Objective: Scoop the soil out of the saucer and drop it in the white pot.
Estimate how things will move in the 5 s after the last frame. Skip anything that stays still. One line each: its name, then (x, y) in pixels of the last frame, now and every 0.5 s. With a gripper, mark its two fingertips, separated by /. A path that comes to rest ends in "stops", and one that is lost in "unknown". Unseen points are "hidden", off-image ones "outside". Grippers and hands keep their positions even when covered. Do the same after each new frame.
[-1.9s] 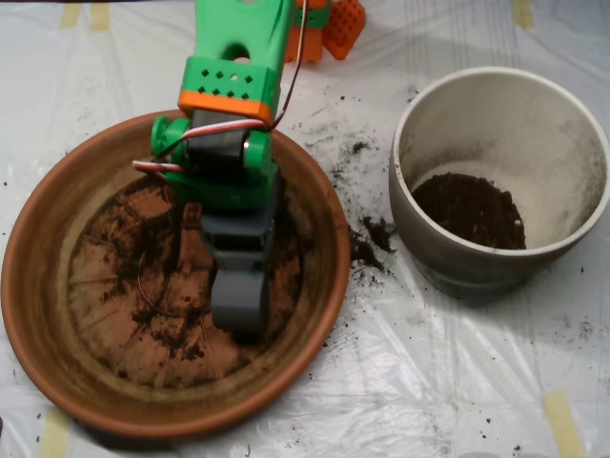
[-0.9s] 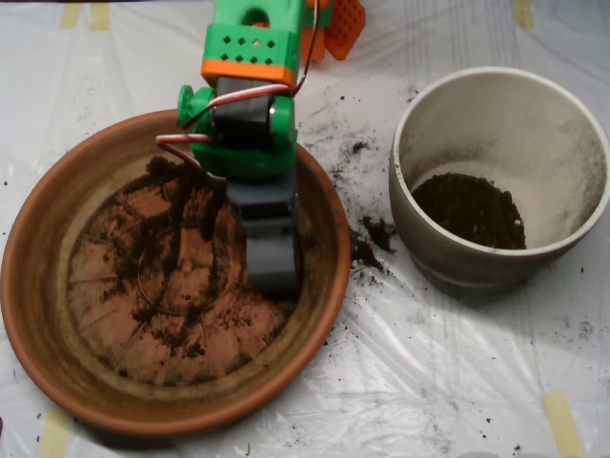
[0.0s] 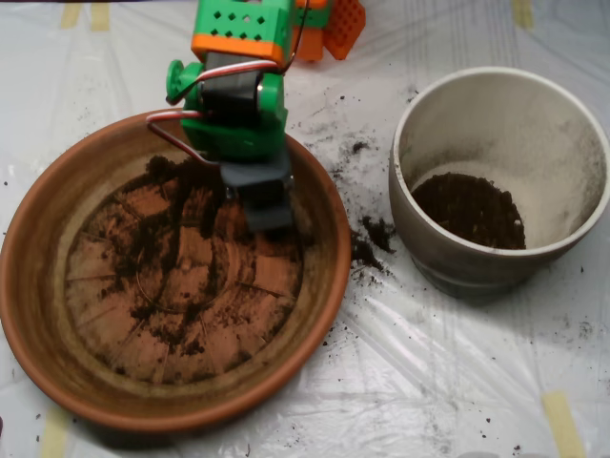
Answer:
gripper: (270, 187)/(272, 199) (264, 176)/(264, 176) (266, 169)/(266, 169) (258, 207)/(258, 207) (344, 208)/(344, 208) (532, 104)/(552, 107) (438, 118)/(520, 166) (206, 164)/(175, 249) (222, 172)/(231, 255) (238, 189)/(275, 247) (228, 195)/(270, 244)

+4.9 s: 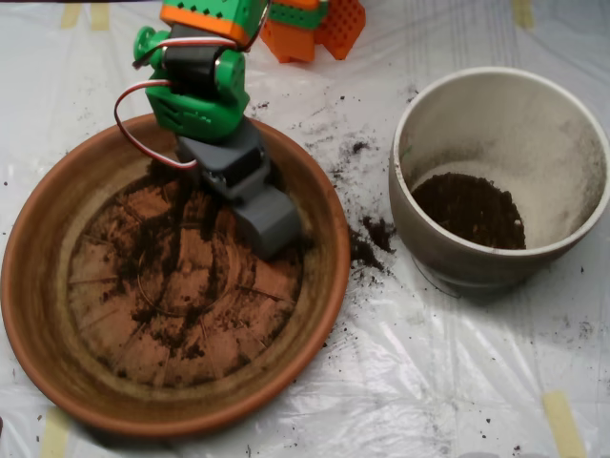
gripper: (228, 195)/(272, 244) (232, 210)/(257, 236) (226, 190)/(269, 229) (238, 191)/(278, 232) (224, 191)/(226, 194) (199, 206)/(199, 206) (255, 192)/(255, 192) (391, 141)/(391, 141) (479, 140)/(534, 159) (448, 119)/(539, 149) (427, 106)/(499, 137)

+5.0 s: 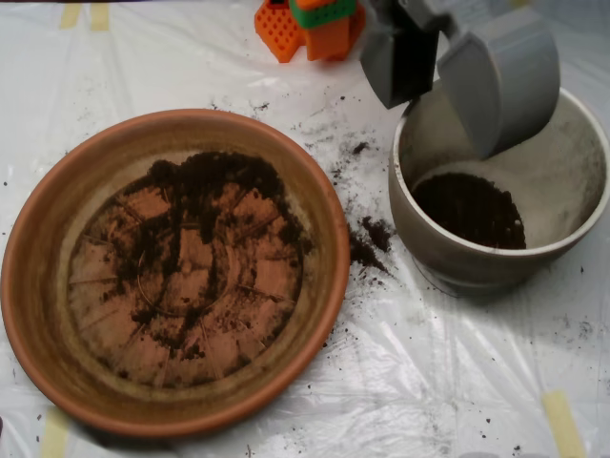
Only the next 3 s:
gripper: (427, 106)/(499, 137) (390, 66)/(432, 56) (360, 88)/(376, 74) (340, 111)/(341, 110) (363, 148)/(363, 148) (355, 161)/(356, 161) (350, 164)/(350, 165)

